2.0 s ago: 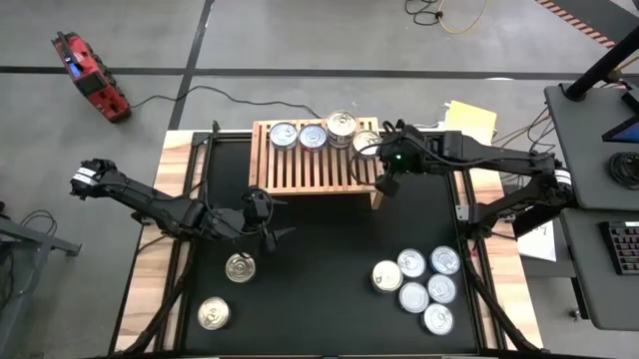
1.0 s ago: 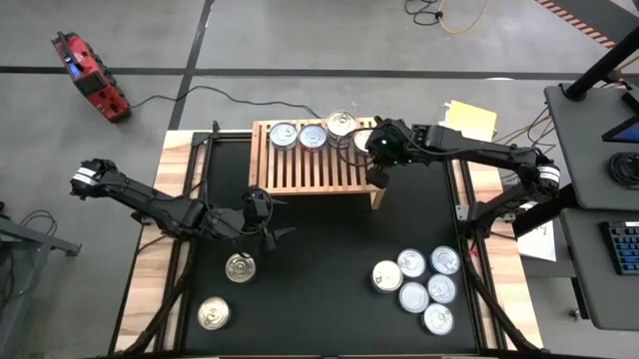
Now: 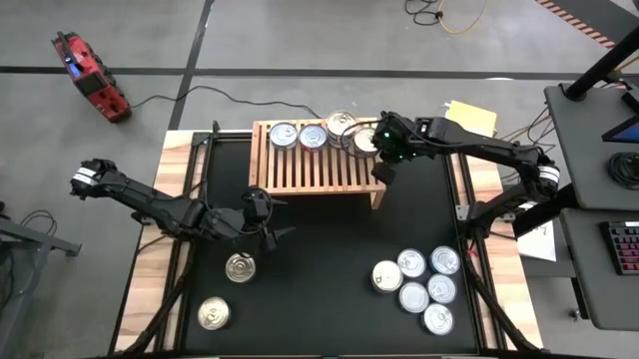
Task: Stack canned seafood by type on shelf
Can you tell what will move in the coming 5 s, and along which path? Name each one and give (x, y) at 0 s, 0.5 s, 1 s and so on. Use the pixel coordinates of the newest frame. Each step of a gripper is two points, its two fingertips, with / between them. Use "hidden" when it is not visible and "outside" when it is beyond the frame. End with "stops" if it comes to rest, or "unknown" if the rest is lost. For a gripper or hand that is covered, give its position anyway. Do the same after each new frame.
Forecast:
left gripper: (288, 203)/(296, 228) (288, 203)/(296, 228) (288, 203)/(296, 228) (288, 203)/(296, 228) (288, 203)/(296, 228) (286, 206)/(293, 231) (285, 209)/(291, 233) (269, 209)/(275, 232) stops
right gripper: (363, 158)/(368, 131) (362, 154)/(368, 128) (363, 152)/(369, 127) (372, 141)/(374, 132) (373, 137)/(374, 132) stops

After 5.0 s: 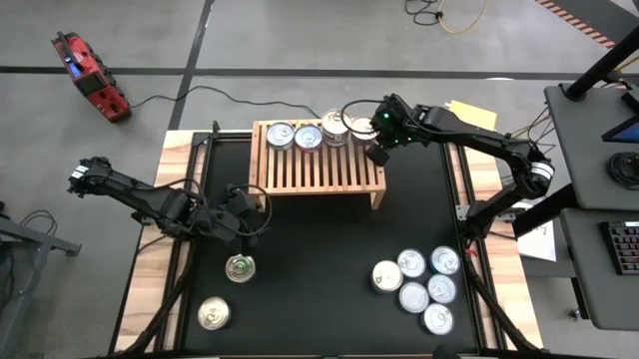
left gripper: (267, 207)/(273, 229) (268, 198)/(276, 220) (268, 196)/(278, 218) (271, 195)/(281, 217) (279, 202)/(289, 224) (282, 211)/(290, 234) (274, 229)/(281, 251) (276, 232)/(284, 255) (278, 231)/(285, 255) stops
right gripper: (370, 136)/(371, 132) (377, 137)/(378, 133) (376, 174)/(376, 170) (372, 206)/(372, 202) (374, 232)/(374, 228) (367, 253)/(366, 247) (358, 265)/(359, 249) (367, 263)/(369, 240) (377, 266)/(379, 242) (386, 268)/(388, 244) (395, 270)/(397, 246)

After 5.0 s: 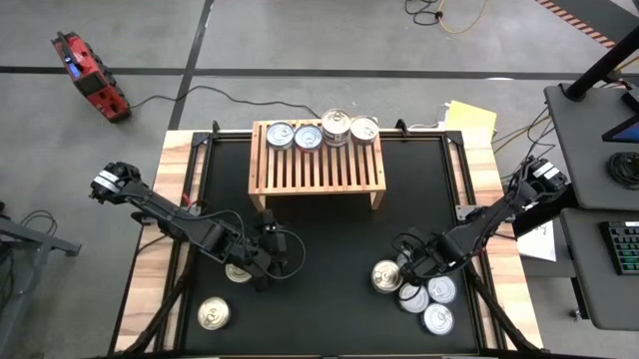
left gripper: (282, 229)/(288, 255) (282, 229)/(288, 255) (282, 229)/(288, 255) (283, 228)/(289, 254) (283, 228)/(289, 254) (283, 228)/(289, 254) (283, 228)/(289, 254) (283, 228)/(289, 254) (286, 229)/(291, 255) (302, 234)/(305, 261) (318, 239)/(318, 267)
right gripper: (395, 270)/(397, 246) (396, 272)/(399, 247) (398, 273)/(401, 248) (399, 275)/(404, 249) (401, 274)/(406, 249) (403, 273)/(407, 249) (400, 268)/(404, 244) (391, 258)/(395, 234) (382, 250)/(386, 226) (375, 252)/(378, 229) (367, 254)/(370, 231)

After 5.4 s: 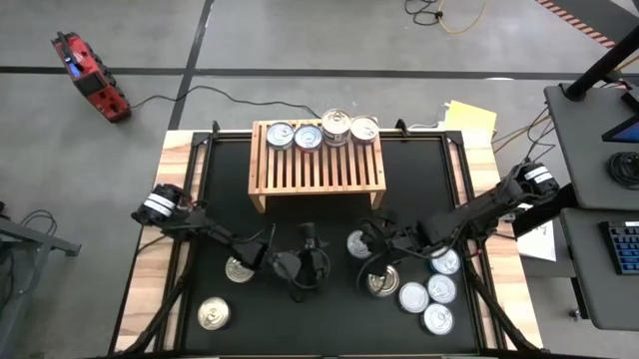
blue can with silver lid: (360, 244) (360, 244) (360, 244) (360, 244) (360, 244) (359, 244) (358, 245) (356, 247) (352, 249) (355, 254) (356, 262)
left gripper: (330, 243)/(329, 271) (335, 245)/(334, 272) (343, 245)/(342, 271) (351, 248)/(350, 268) (353, 251)/(352, 262) (352, 254)/(352, 259) (351, 254)/(351, 259) (351, 255)/(351, 260) (350, 255)/(350, 260) stops
right gripper: (361, 256)/(363, 233) (367, 252)/(369, 233) (374, 243)/(374, 237) (374, 240)/(374, 237) (374, 240)/(374, 237) (373, 238)/(373, 235) (370, 237)/(370, 234) (366, 243)/(366, 237) (362, 251)/(362, 240) (358, 264)/(359, 242) (355, 273)/(359, 248)

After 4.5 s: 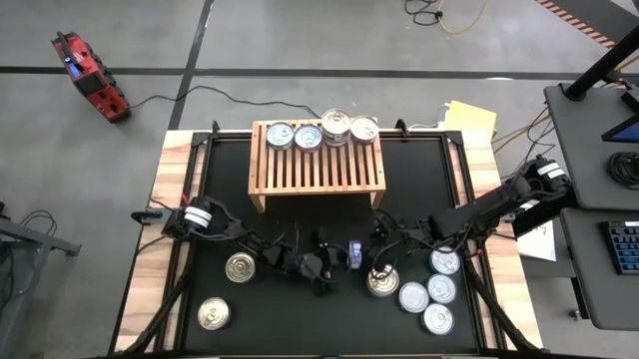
blue can with silver lid: (355, 254) (356, 262) (355, 261) (355, 259) (353, 260) (346, 265) (343, 267) (343, 269) (347, 265) (347, 241) (335, 201)
left gripper: (350, 258)/(350, 263) (350, 260)/(350, 265) (350, 260)/(350, 265) (350, 259)/(350, 264) (350, 259)/(350, 264) (350, 259)/(350, 265) (350, 257)/(350, 268) (349, 252)/(349, 274) (341, 251)/(339, 279) (320, 249)/(318, 268) (297, 244)/(297, 249)
right gripper: (358, 264)/(359, 242) (355, 273)/(359, 248) (349, 272)/(357, 246) (346, 270)/(357, 245) (343, 269)/(356, 246) (337, 274)/(349, 251) (335, 276)/(348, 256) (335, 278)/(348, 258) (339, 274)/(352, 254) (341, 251)/(352, 230) (334, 214)/(340, 191)

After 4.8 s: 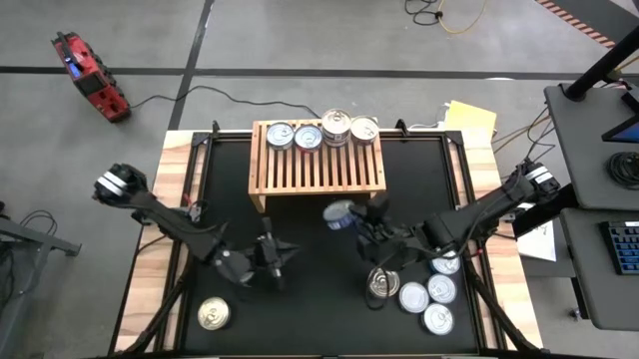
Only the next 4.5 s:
blue can with silver lid: (339, 214) (327, 181) (317, 168) (313, 166) (314, 166) (315, 169) stops
left gripper: (299, 245)/(299, 251) (294, 241)/(294, 246) (291, 238)/(291, 241) stops
right gripper: (338, 227)/(345, 204) (326, 193)/(333, 172) (316, 180)/(322, 159) (313, 178)/(319, 156) (313, 178)/(319, 156) (313, 182)/(320, 159) (314, 185)/(321, 162) (315, 187)/(323, 165) (315, 191)/(325, 163) (316, 192)/(328, 162)

